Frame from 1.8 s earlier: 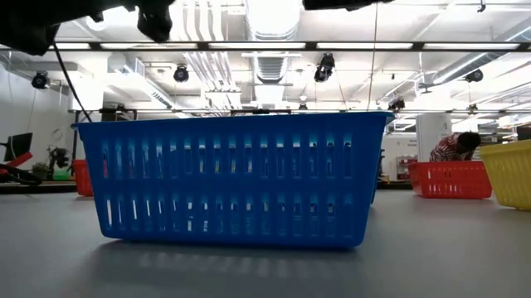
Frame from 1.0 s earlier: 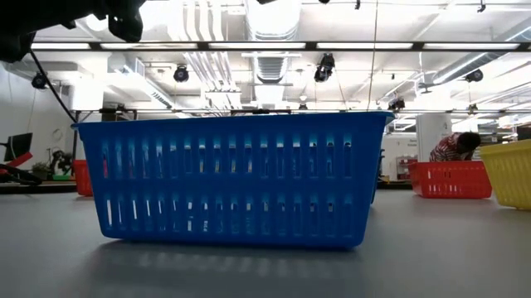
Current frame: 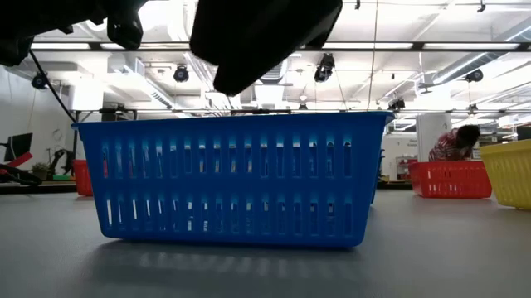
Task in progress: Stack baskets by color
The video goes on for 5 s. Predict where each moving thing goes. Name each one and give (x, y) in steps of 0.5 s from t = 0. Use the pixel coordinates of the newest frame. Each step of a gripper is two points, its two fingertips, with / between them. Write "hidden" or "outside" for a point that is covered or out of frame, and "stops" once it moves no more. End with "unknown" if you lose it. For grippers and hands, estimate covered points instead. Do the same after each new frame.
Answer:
blue plastic basket: (232, 179) (230, 177) (228, 175) (239, 147) (291, 68) (278, 26) (272, 22) (281, 38) (296, 81) (312, 123) (321, 156)
robot's right gripper: (174, 73)/(198, 97) (178, 167)/(199, 169) (189, 165)/(190, 165) (215, 132)/(215, 132) (284, 66)/(284, 66) (274, 34)/(274, 34) (268, 24)/(268, 24) (278, 36)/(278, 36) (304, 106)/(304, 106) (307, 131)/(307, 131) (308, 140)/(308, 140)

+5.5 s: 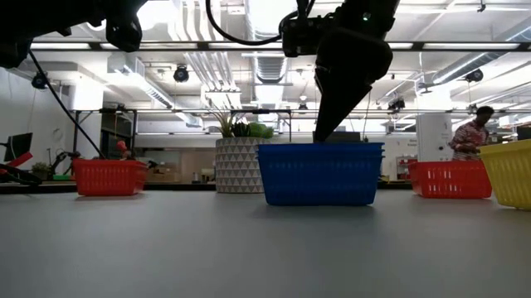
robot's left gripper: outside outside outside outside (177, 12)/(175, 4) (180, 23)/(178, 16) (181, 28)/(180, 21) (181, 28)/(180, 21) (180, 33)/(179, 25) (180, 33)/(179, 24) (187, 60)/(187, 49)
robot's right gripper: (306, 141)/(309, 139) (306, 136)/(309, 135) (307, 85)/(304, 87) (336, 70)/(336, 75) (357, 113)/(359, 113) (346, 92)/(347, 91) (345, 90)/(345, 90) (345, 90)/(345, 90) (346, 94)/(347, 94) (339, 75)/(339, 74) (333, 64)/(333, 64)

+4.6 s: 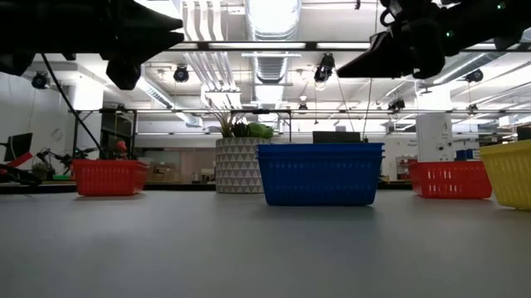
robot's left gripper: (181, 34)/(180, 25) (188, 69)/(189, 58) (168, 106)/(172, 97) (109, 130)/(113, 123) outside outside outside outside outside outside outside
robot's right gripper: (337, 69)/(337, 68) (332, 63)/(332, 62) (332, 63)/(332, 62) (333, 64)/(333, 64) (333, 69)/(333, 68) (333, 67)/(333, 67) (333, 67)/(333, 67) (333, 67)/(333, 67) (340, 16)/(330, 27) outside outside

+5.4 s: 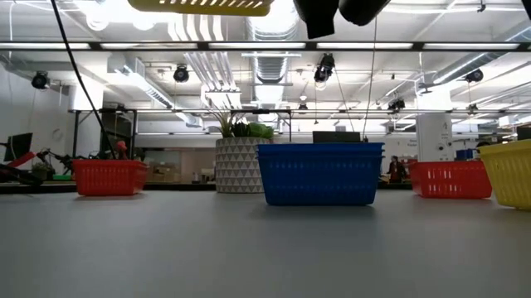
yellow plastic basket: (201, 3) (194, 6) (202, 17) (197, 43) (261, 70) (321, 62) (382, 53) (425, 66) (469, 79) (513, 93) (518, 141)
robot's left gripper: outside outside outside outside outside outside outside (180, 9)/(181, 10) (179, 14)/(179, 16) (177, 20)/(177, 22) (177, 20)/(177, 22)
robot's right gripper: outside outside outside outside (257, 28)/(256, 28) (283, 55)/(283, 55) (341, 37)/(341, 37) (403, 32)/(403, 32) (454, 61)/(454, 61) (507, 103)/(507, 103) (512, 123)/(521, 121)

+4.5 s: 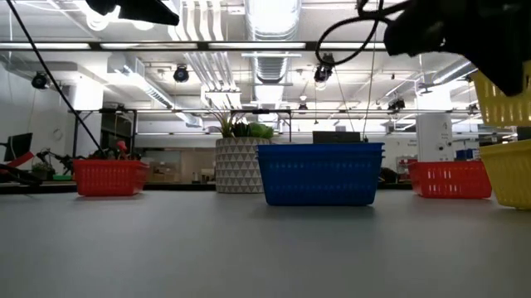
yellow plastic basket: (513, 93) (518, 141) (516, 157) (516, 157) (516, 157) (512, 167) stops
robot's left gripper: (177, 20)/(177, 22) (177, 20)/(177, 22) (177, 21)/(177, 24) (178, 21)/(178, 23) (179, 18)/(179, 20) (179, 19)/(179, 21) (180, 20)/(181, 23) (180, 21)/(180, 24) (183, 11)/(183, 13) stops
robot's right gripper: (507, 103)/(507, 103) (512, 123)/(521, 121) (482, 95)/(505, 91) outside outside outside (423, 103)/(423, 103) (389, 87)/(389, 87) (367, 70)/(367, 70) (364, 69)/(364, 69) (352, 57)/(352, 57)

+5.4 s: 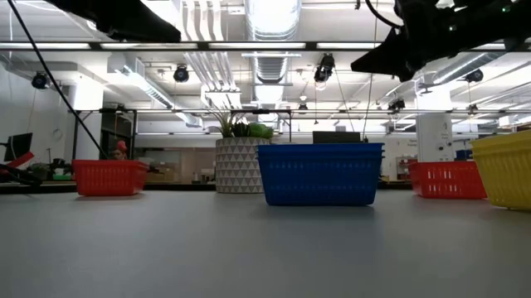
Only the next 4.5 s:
red plastic basket: (451, 180) (451, 180) (451, 180) (451, 180) (456, 179) (415, 168) (342, 149) (270, 130) (230, 140) (212, 168)
robot's left gripper: (179, 38)/(178, 34) (177, 44)/(176, 41) (177, 44)/(176, 41) (179, 39)/(179, 34) (182, 30)/(182, 25) (184, 28)/(184, 22) (188, 37)/(188, 32) (182, 5)/outside (167, 6)/outside (160, 32)/(155, 21)
robot's right gripper: (354, 60)/(355, 61) (383, 96)/(391, 99) (418, 142)/(426, 142) (433, 155)/(439, 153) (447, 181)/(448, 178) (434, 160)/(434, 160) (374, 108)/(374, 108) (273, 98)/(273, 98) (220, 139)/(220, 139) (208, 165)/(211, 161)

